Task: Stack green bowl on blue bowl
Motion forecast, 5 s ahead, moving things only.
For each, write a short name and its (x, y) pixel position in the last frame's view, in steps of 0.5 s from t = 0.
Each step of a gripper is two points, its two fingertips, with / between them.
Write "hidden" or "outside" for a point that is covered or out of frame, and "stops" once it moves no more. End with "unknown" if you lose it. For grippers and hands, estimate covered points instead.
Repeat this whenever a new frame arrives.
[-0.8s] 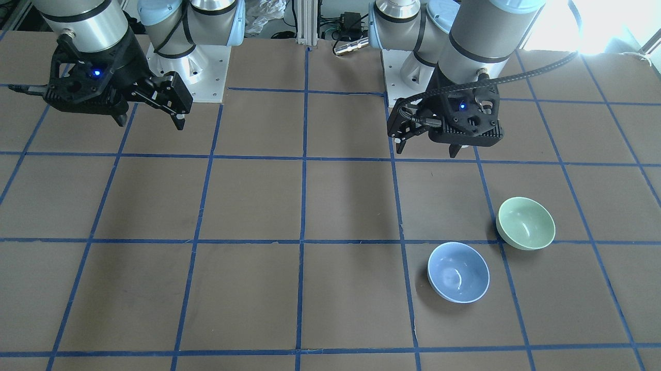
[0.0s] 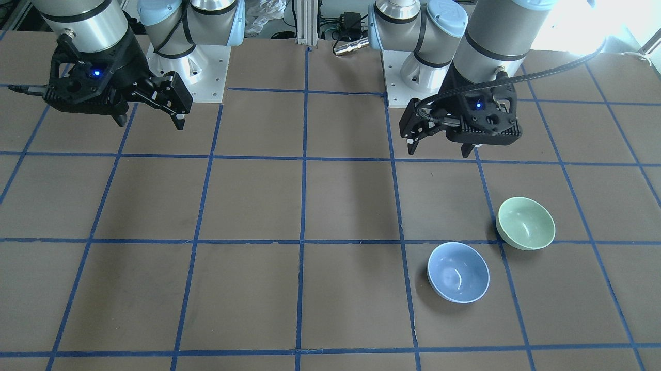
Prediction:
green bowl: (526, 224) (526, 224) (526, 224) (526, 224) (526, 224) (526, 224) (526, 224) (526, 224) (517, 228) (504, 234) (491, 240)
robot's left gripper: (460, 153)/(411, 150) (469, 151)/(420, 149) (514, 162)/(466, 159) (570, 181)/(529, 180) (580, 205)/(544, 205) (576, 213)/(542, 214) (565, 219)/(535, 219) (555, 221)/(536, 220) (548, 223)/(546, 222) (571, 226)/(569, 226) (527, 236)/(526, 236)

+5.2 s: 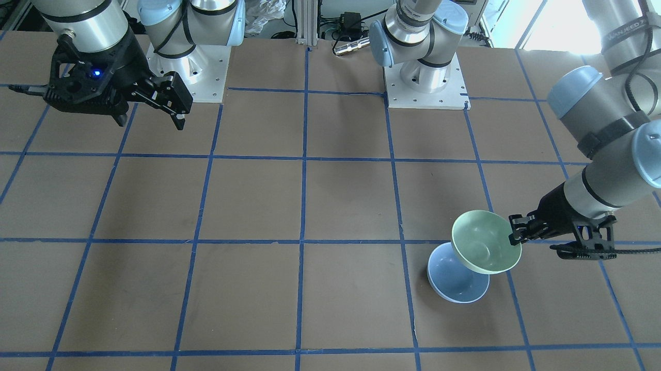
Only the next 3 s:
green bowl: (486, 242) (482, 257) (475, 265) (463, 262) (461, 267) stops
robot's left gripper: (514, 240)/(513, 240) (510, 255)/(508, 255) (498, 263)/(497, 263) (488, 260)/(486, 260) (492, 260)/(483, 260) (511, 253)/(476, 253) (493, 193)/(445, 192)

